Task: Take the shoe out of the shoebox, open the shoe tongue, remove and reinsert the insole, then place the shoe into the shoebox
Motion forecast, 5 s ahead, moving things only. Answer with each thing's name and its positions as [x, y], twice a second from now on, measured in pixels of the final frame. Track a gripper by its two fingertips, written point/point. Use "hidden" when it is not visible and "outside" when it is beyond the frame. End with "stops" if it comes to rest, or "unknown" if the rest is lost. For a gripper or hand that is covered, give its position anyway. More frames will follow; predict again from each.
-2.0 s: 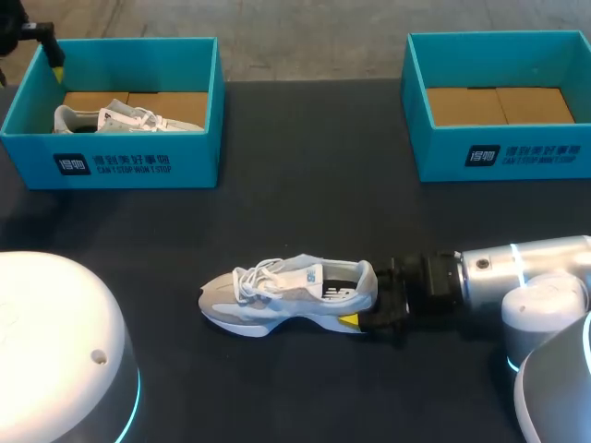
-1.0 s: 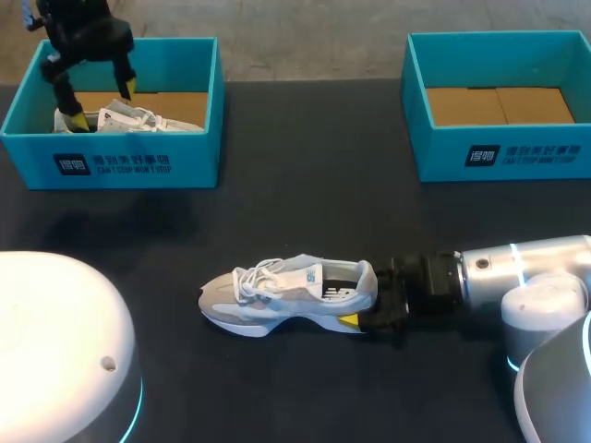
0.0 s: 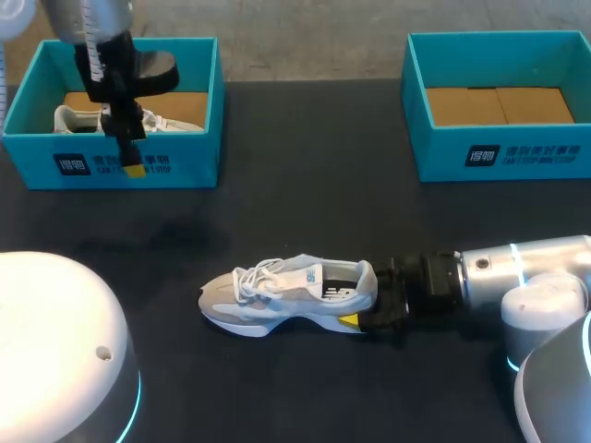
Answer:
robot's left gripper: [139, 141]/[139, 174] [149, 172]/[176, 199] [163, 199]/[210, 209] [180, 212]/[235, 218] [212, 241]/[268, 241] [252, 256]/[307, 259] [277, 269]/[330, 275] [278, 275]/[328, 283] [272, 279]/[318, 289] [271, 276]/[307, 283] [263, 274]/[291, 277]

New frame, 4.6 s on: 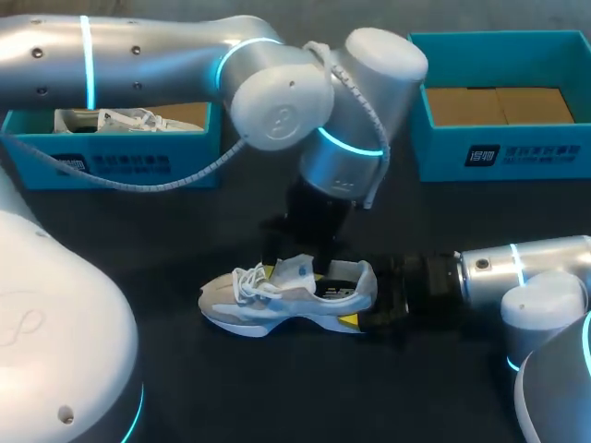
robot's left gripper: [270, 275]/[304, 281] [264, 274]/[289, 276] [259, 270]/[262, 270] [221, 270]/[223, 270] [207, 285]/[209, 285] [179, 284]/[211, 277] [172, 248]/[214, 254] [206, 233]/[214, 241] [222, 233]/[222, 234] [270, 237]/[270, 237] [299, 252]/[299, 253]

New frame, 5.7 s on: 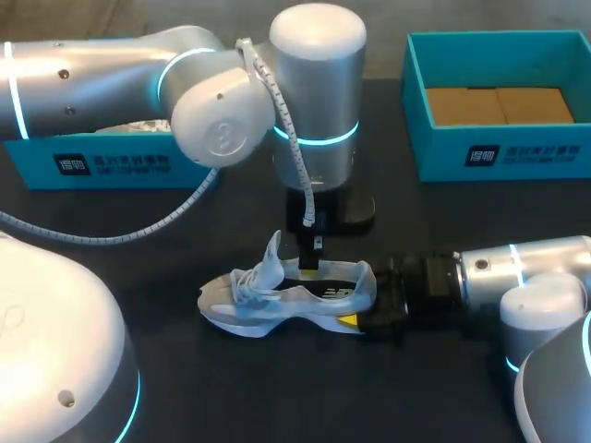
robot's left gripper: [308, 273]/[308, 274] [310, 285]/[310, 286] [304, 298]/[304, 298] [293, 311]/[293, 312] [294, 305]/[294, 317] [299, 303]/[298, 319] [299, 298]/[299, 311] [299, 297]/[299, 304] [299, 298]/[299, 304] [300, 291]/[300, 292] [298, 284]/[298, 285]

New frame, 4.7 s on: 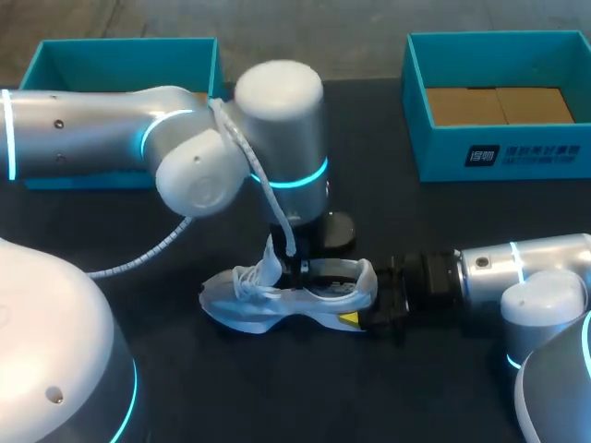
robot's left gripper: [303, 289]/[303, 290] [295, 282]/[295, 283] [299, 289]/[299, 290] [308, 278]/[306, 300] [313, 283]/[313, 294] [311, 282]/[311, 282] [303, 277]/[303, 277] [300, 276]/[300, 277] [314, 270]/[312, 282] [320, 261]/[319, 287] [325, 268]/[325, 292]

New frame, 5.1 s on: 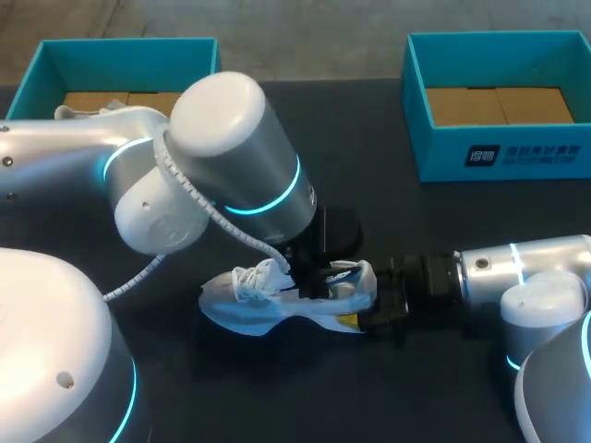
robot's left gripper: [326, 269]/[326, 293] [326, 274]/[329, 298] [330, 275]/[334, 295] [332, 277]/[333, 283] [341, 269]/[341, 271] [341, 259]/[341, 261] [334, 256]/[334, 258] [341, 261]/[341, 262] [346, 263]/[347, 268] [337, 255]/[345, 286] [335, 259]/[342, 282]

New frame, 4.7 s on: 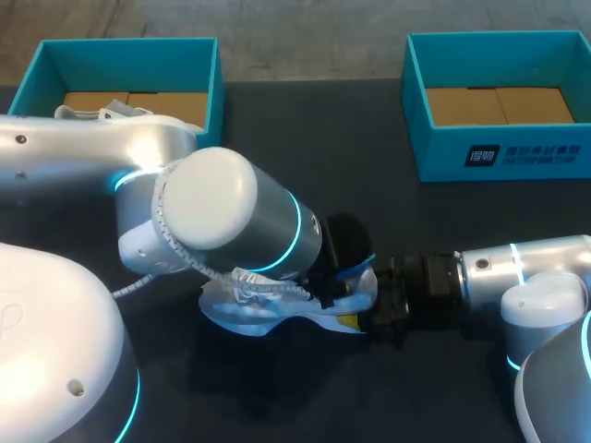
blue and black insole: [302, 283] [302, 283] [304, 280] [307, 275] [323, 263] [344, 236] [350, 205] [338, 177] [330, 166] [315, 154] [298, 160]
robot's left gripper: [335, 259]/[343, 286] [336, 260]/[343, 281] [342, 269]/[343, 272] [347, 257]/[348, 260] [366, 239]/[367, 241] [390, 204]/[391, 206] [389, 171]/[390, 173] [373, 137]/[373, 138] [373, 118]/[373, 119] [331, 94]/[331, 94] [312, 102]/[312, 102]

